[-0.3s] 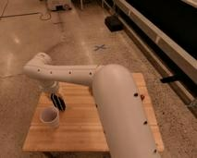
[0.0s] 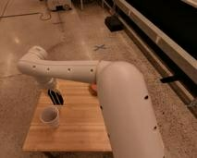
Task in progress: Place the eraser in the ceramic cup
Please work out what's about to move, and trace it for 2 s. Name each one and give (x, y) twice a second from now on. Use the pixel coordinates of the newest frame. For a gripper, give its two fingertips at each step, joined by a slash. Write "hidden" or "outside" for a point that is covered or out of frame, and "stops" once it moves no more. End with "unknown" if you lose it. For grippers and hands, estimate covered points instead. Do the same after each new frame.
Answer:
eraser: (58, 103) (50, 104) (45, 106) (47, 112) (51, 116)
robot's right gripper: (54, 96)/(53, 96) (46, 93)/(45, 93) (38, 97)/(36, 98) (48, 103)/(33, 106) (58, 103)/(31, 109)

